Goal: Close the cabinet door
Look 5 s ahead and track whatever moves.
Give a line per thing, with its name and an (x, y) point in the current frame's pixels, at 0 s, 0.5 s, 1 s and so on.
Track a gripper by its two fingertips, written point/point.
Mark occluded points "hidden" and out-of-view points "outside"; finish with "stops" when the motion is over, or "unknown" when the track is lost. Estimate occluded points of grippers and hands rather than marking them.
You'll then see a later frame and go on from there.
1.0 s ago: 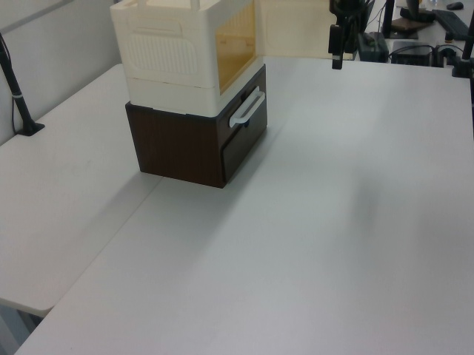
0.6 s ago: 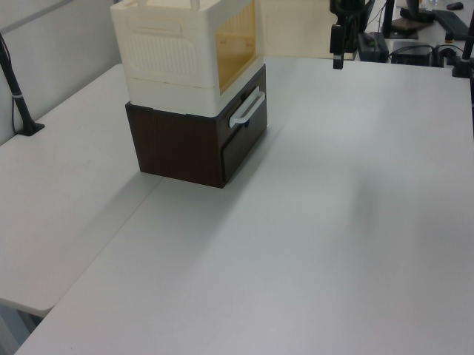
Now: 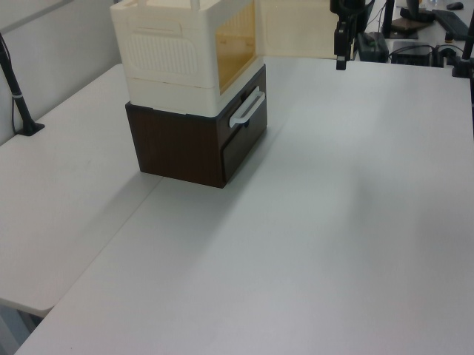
cream cabinet door with orange handle: (307, 27) (307, 27) (307, 27) (307, 27) (307, 27) (307, 27) (293, 38) (254, 46) (238, 45) stops
gripper: (345, 61)/(340, 70) (342, 62)/(342, 62) (336, 14)/(336, 14) outside outside (336, 1)/(336, 1) (307, 22)/(307, 22) (258, 21)/(258, 21) (261, 26)/(261, 26) (314, 46)/(314, 46) (344, 60)/(344, 60)

